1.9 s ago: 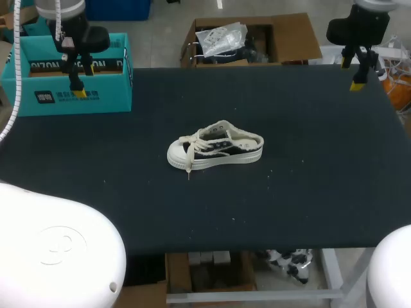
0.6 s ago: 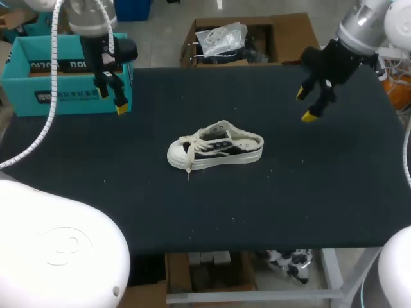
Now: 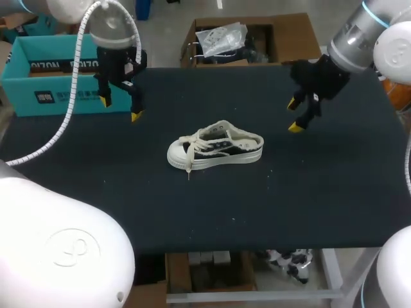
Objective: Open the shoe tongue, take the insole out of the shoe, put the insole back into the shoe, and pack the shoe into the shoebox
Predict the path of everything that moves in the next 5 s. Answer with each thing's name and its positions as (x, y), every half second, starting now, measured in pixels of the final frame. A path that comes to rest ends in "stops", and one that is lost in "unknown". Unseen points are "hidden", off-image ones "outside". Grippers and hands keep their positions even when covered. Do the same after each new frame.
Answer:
robot's left gripper: (121, 107) (160, 114) (177, 119) (184, 122) (188, 122) (191, 123) (195, 124) (207, 127) (218, 132) (218, 133) (209, 130)
robot's right gripper: (294, 116) (273, 133) (259, 144) (261, 137) (261, 137) (254, 143) (250, 146) (247, 149) stops

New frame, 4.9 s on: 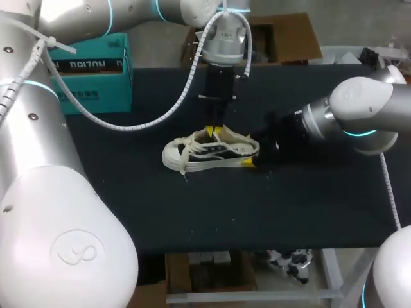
robot's left gripper: (213, 131) (189, 133) (182, 137) (188, 121) (202, 106) (205, 106) (218, 126) (216, 144) (218, 154) stops

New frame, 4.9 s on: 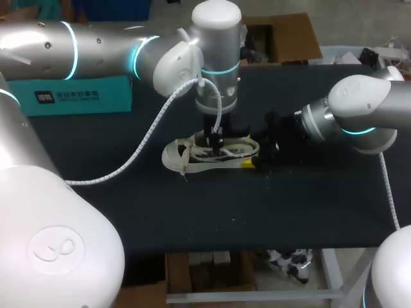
blue and white insole: (213, 152) (212, 151) (213, 149) (216, 147) (221, 145) (224, 147) (224, 146) (224, 146) (224, 142) (223, 141) (221, 141)
robot's left gripper: (217, 156) (215, 153) (215, 149) (220, 137) (224, 139) (232, 137) (241, 144) (249, 143) (244, 135) (243, 133) (238, 133)

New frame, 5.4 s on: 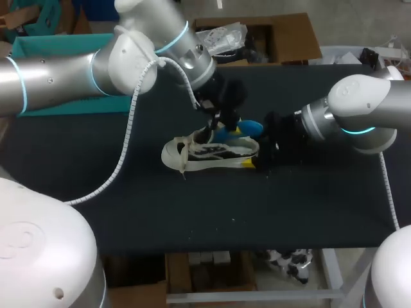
blue and white insole: (224, 137) (239, 124) (251, 98) (235, 84) (202, 81) (172, 79) (136, 81) (126, 84) (117, 87) (114, 85) (136, 63)
robot's left gripper: (239, 127) (253, 113) (261, 88) (235, 59) (202, 65) (169, 62) (128, 63) (102, 73) (94, 79) (102, 69) (132, 42)
robot's right gripper: (247, 152) (261, 154) (279, 143) (292, 127) (285, 110) (264, 101) (234, 112) (225, 125) (222, 128) (221, 124) (228, 128)

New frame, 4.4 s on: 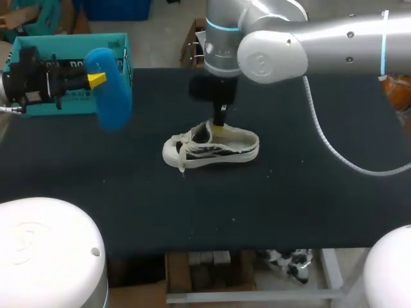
black and white canvas shoe: (211, 146) (216, 148) (221, 151) (226, 152) (227, 154) (228, 157) stops
blue and white insole: (109, 89) (132, 67) (155, 45) (160, 42) (162, 43) (165, 47) (168, 54) (177, 67) (193, 80) (205, 89) (210, 99)
robot's left gripper: (97, 74) (125, 47) (148, 27) (149, 24) (151, 26) (154, 28) (159, 35) (161, 42) (187, 66) (196, 70) (199, 78)
robot's right gripper: (220, 125) (227, 126) (233, 135) (239, 137) (242, 143) (245, 143) (263, 120) (268, 116) (286, 122) (293, 123) (295, 128)

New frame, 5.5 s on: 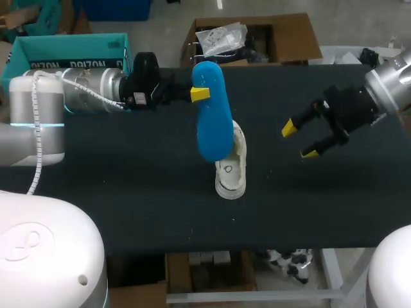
blue and white insole: (213, 112) (213, 111) (213, 111) (213, 111) (215, 112) (227, 115) (240, 119) (244, 125) (247, 133) (250, 143) (253, 153)
robot's left gripper: (203, 88) (203, 88) (203, 88) (203, 88) (203, 88) (208, 92) (232, 105) (236, 113) (235, 116) (213, 113) (216, 102)
robot's right gripper: (297, 142) (298, 144) (286, 149) (283, 143) (282, 146) (279, 145) (265, 147) (260, 146) (260, 148) (266, 161) (265, 162)

